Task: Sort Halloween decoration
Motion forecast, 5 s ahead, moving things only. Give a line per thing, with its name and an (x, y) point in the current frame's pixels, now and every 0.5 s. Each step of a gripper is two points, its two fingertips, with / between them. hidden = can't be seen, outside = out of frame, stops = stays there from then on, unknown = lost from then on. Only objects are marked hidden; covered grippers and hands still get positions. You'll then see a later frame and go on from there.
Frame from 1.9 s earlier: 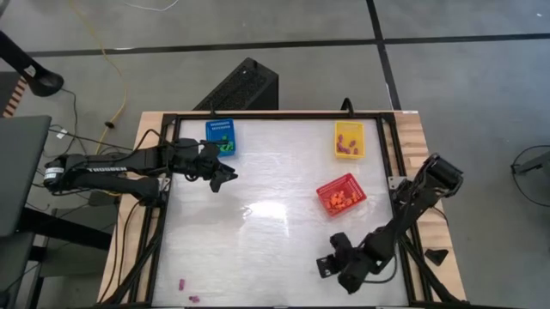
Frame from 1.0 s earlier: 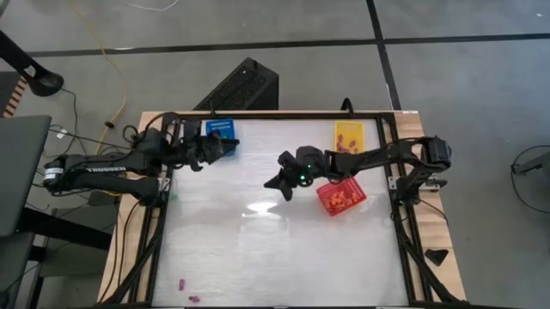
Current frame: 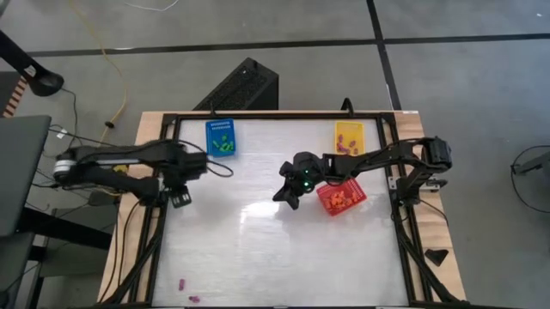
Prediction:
green decoration: (174, 198) (174, 198) (174, 198) (174, 198) (174, 198) (174, 198) (173, 202) hidden (190, 220) stops
robot's left gripper: (176, 189)/(179, 196) (175, 182)/(175, 192) (171, 187)/(173, 199) (161, 191)/(165, 202) (176, 200)/(182, 210) (166, 200)/(173, 210) (167, 206)/(171, 212) (170, 216)/(170, 216) (213, 203)/(213, 203) (201, 202)/(203, 206) (177, 213)/(182, 223)
robot's right gripper: (272, 199)/(272, 197) (280, 211)/(280, 208) (296, 194)/(297, 191) (301, 191)/(302, 188) (302, 193)/(303, 190) (302, 197)/(303, 194) stops

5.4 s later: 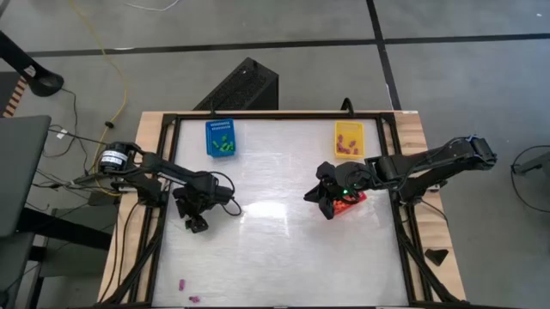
green decoration: (187, 223) (188, 223) (188, 222) hidden hidden hidden hidden hidden (223, 136) stops
robot's left gripper: (179, 219)/(185, 229) (187, 218)/(193, 227) (189, 217)/(195, 224) (192, 221)/(192, 222) (239, 204)/(239, 204) (243, 162)/(243, 162) (230, 151)/(230, 151) (221, 141)/(221, 141) (217, 144)/(224, 147) (186, 179)/(191, 182) (182, 215)/(188, 220)
robot's right gripper: (304, 198)/(305, 195) (304, 198)/(305, 195) (303, 198)/(304, 195) (302, 197)/(303, 194) (302, 197)/(303, 194) (303, 199)/(303, 196) (302, 196)/(303, 193) (301, 188)/(302, 185) (301, 187)/(302, 185) (299, 184)/(300, 181) (296, 201)/(297, 198)

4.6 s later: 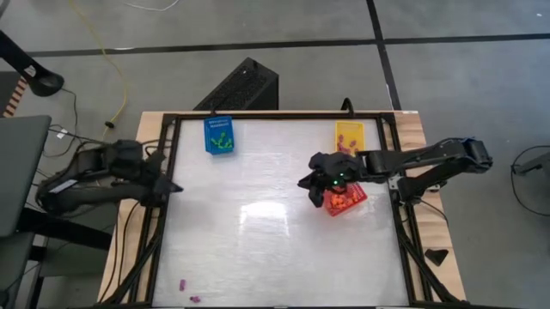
purple decoration: (182, 285) (182, 285) (182, 285) (182, 285) hidden hidden hidden hidden (337, 141) (342, 143) (344, 148)
robot's left gripper: (180, 187)/(184, 189) (180, 223)/(186, 229) (177, 261)/(187, 268) (179, 279)/(189, 285) (177, 284)/(187, 290) (182, 287)/(183, 288) (237, 239)/(237, 239) (307, 158)/(307, 158) (341, 145)/(341, 145) stops
robot's right gripper: (297, 184)/(299, 181) (297, 203)/(298, 200) (298, 200)/(299, 197) (300, 209)/(300, 206) (303, 215)/(303, 211) (303, 214)/(303, 211) (317, 175)/(318, 172) (346, 154)/(346, 151) (353, 155)/(354, 152) (355, 158)/(355, 154) (356, 162)/(356, 158)

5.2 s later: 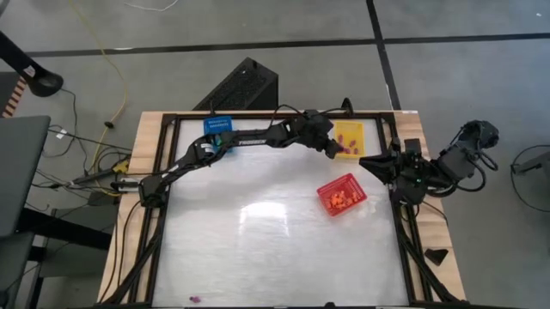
purple decoration: (345, 150) (345, 150) hidden (345, 150) (336, 149) (327, 148) stops
yellow basket: (349, 139) (349, 139) (349, 139) (349, 139) (338, 137) (325, 136) stops
robot's left gripper: (340, 145)/(343, 147) (310, 144)/(313, 148) (292, 160)/(294, 166) (245, 192)/(247, 200) (201, 225)/(204, 233) (185, 279)/(188, 286) (190, 287)/(189, 299) (194, 294)/(193, 305) (190, 298)/(190, 300) (215, 278)/(215, 278) (274, 224)/(274, 224)
robot's right gripper: (356, 162)/(356, 158) (361, 149)/(362, 149) (350, 138)/(350, 138) (340, 133)/(340, 133) (323, 135)/(323, 135) (309, 132)/(312, 130) (306, 121)/(309, 118) (322, 118)/(323, 115) (331, 119)/(332, 115) (333, 124)/(333, 121) (336, 127)/(334, 123)

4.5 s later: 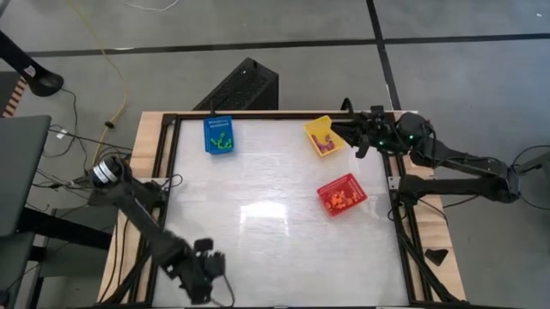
purple decoration: hidden hidden (297, 162) (306, 155) (320, 143) (328, 137) stops
robot's left gripper: (215, 278)/(215, 278) (274, 224)/(274, 224) (278, 192)/(278, 192) (321, 155)/(321, 155) (336, 130)/(336, 130) (327, 136)/(328, 137) (331, 138)/(334, 142) (298, 114)/(298, 124) (225, 139)/(225, 148) (203, 159)/(201, 165) (199, 159)/(197, 165)
robot's right gripper: (333, 124)/(333, 121) (336, 127)/(334, 123) (341, 123)/(339, 119) (341, 122)/(340, 119) (346, 126)/(343, 122) (345, 127)/(342, 123) (350, 127)/(348, 122) (392, 126)/(390, 121) (390, 132)/(389, 128) (374, 142)/(372, 138) (368, 144)/(366, 141)

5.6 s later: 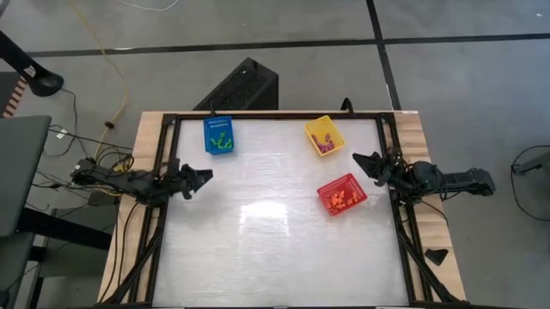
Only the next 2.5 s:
robot's right gripper: (352, 156)/(352, 154) (345, 166)/(346, 162) (343, 170)/(344, 164) (339, 173)/(341, 168) stops

